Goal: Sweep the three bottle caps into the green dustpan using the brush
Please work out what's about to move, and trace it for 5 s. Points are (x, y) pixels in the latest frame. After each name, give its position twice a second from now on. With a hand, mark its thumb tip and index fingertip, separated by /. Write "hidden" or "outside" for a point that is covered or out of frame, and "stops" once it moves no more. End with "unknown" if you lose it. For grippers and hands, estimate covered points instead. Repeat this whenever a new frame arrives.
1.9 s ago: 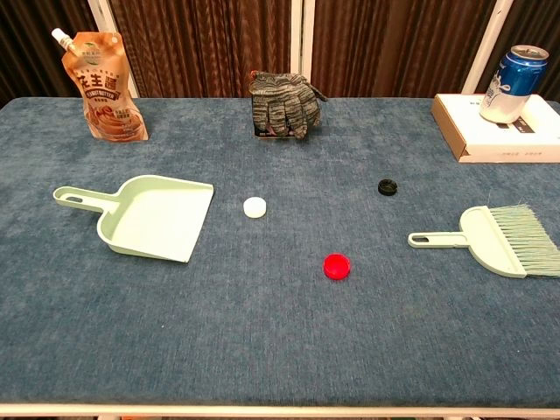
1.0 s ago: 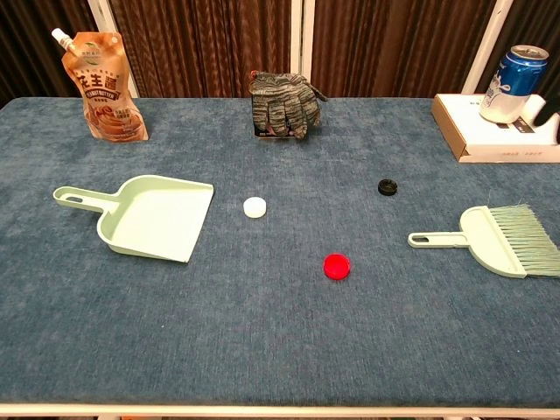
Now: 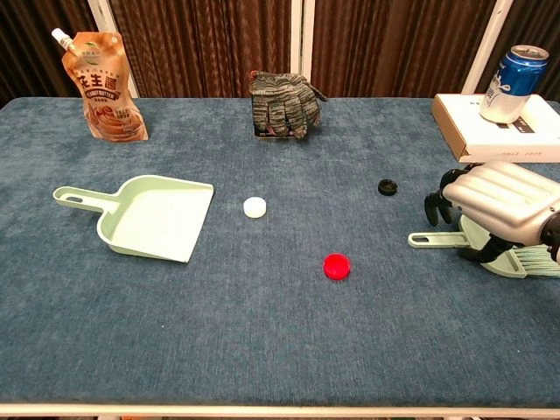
green dustpan: (145, 216) (145, 216) (145, 216) (145, 216) (145, 216) (145, 216) (147, 215) (149, 210) (150, 208) (156, 210) (158, 210)
green hand brush: (497, 241) (498, 242) (496, 226) (504, 122) (510, 94) (511, 116) (499, 133) (459, 147) (409, 160) (352, 172) (328, 149)
black bottle cap: (388, 187) (388, 187) (388, 187) (388, 187) (388, 187) (388, 187) (388, 187) (388, 187) (388, 187) (384, 186) (386, 213)
left robot hand: outside outside outside (19, 186)/(52, 147) (62, 208)/(88, 179) (79, 209)/(99, 188) (86, 208)/(101, 190) (88, 205)/(101, 188) (89, 203)/(101, 186) (95, 202)/(109, 186) (99, 203)/(111, 187)
right robot hand: (459, 253)/(433, 224) (452, 253)/(432, 231) (449, 233)/(430, 210) (461, 113)/(443, 86) (466, 79)/(453, 52) (465, 100)/(453, 76) (455, 117)/(443, 94) (421, 131)/(408, 109) (379, 145)/(365, 125) (325, 156)/(313, 135) (311, 118)/(303, 89)

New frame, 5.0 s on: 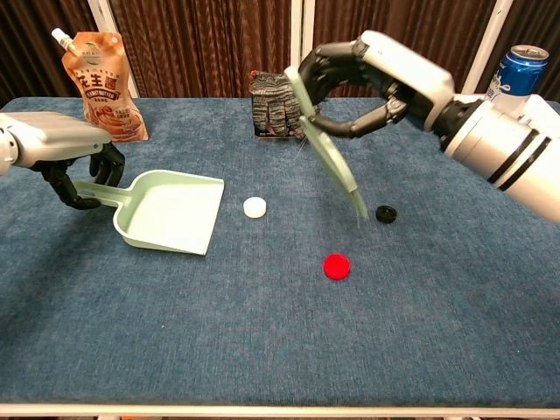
green dustpan: (158, 210) (169, 214) (182, 218) (201, 221) (208, 223) (207, 221) (208, 225) (211, 230) (213, 233) (219, 236) (227, 240)
green hand brush: (328, 149) (340, 180) (333, 194) (298, 186) (272, 173) (294, 188) (278, 178) (288, 191) (315, 225) (271, 208) (251, 185)
white bottle cap: (255, 207) (255, 207) (260, 208) (275, 209) (286, 211) (287, 211) (273, 215) (264, 219) (264, 219) (263, 218) (255, 215)
black bottle cap: (386, 213) hidden hidden (311, 222) (307, 222) (306, 222) (288, 228) (275, 233) (274, 234) (268, 235) (254, 233)
red bottle cap: (336, 266) (336, 266) (336, 266) (336, 266) (336, 266) (336, 266) (335, 267) (337, 267) (331, 262) (288, 254) (264, 247)
left robot hand: (99, 203)/(111, 187) (110, 206)/(122, 189) (124, 208)/(136, 191) (142, 210)/(155, 194) (150, 210)/(162, 195) (148, 209)/(161, 194) (149, 211)/(162, 196) (152, 215)/(163, 200) (154, 219)/(165, 203) (159, 223)/(171, 207) (165, 227)/(178, 210)
right robot hand: (311, 118)/(303, 89) (319, 155)/(309, 130) (309, 172)/(299, 148) (275, 160)/(266, 136) (253, 144)/(246, 116) (272, 162)/(265, 138) (258, 150)/(251, 123) (269, 161)/(262, 134) (294, 196)/(286, 173) (249, 178)/(242, 154) (232, 153)/(229, 128)

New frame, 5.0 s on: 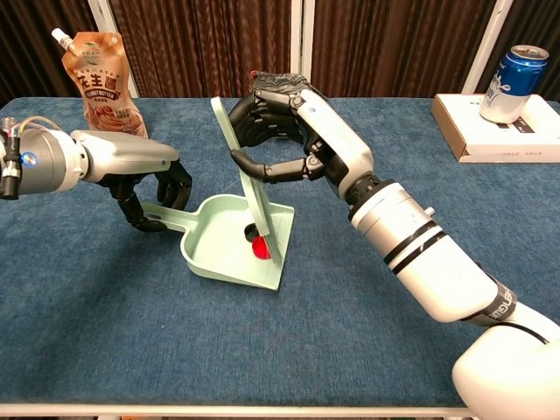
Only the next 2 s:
green hand brush: (251, 185) (286, 158) (360, 179) (408, 207) (407, 217)
left robot hand: (165, 227)/(178, 210) (159, 212)/(182, 195) (122, 177)/(148, 149) (96, 153)/(123, 116) outside
right robot hand: (232, 153)/(229, 128) (269, 125)/(265, 96) (339, 167)/(327, 145) (430, 184)/(406, 157) (497, 153)/(464, 114)

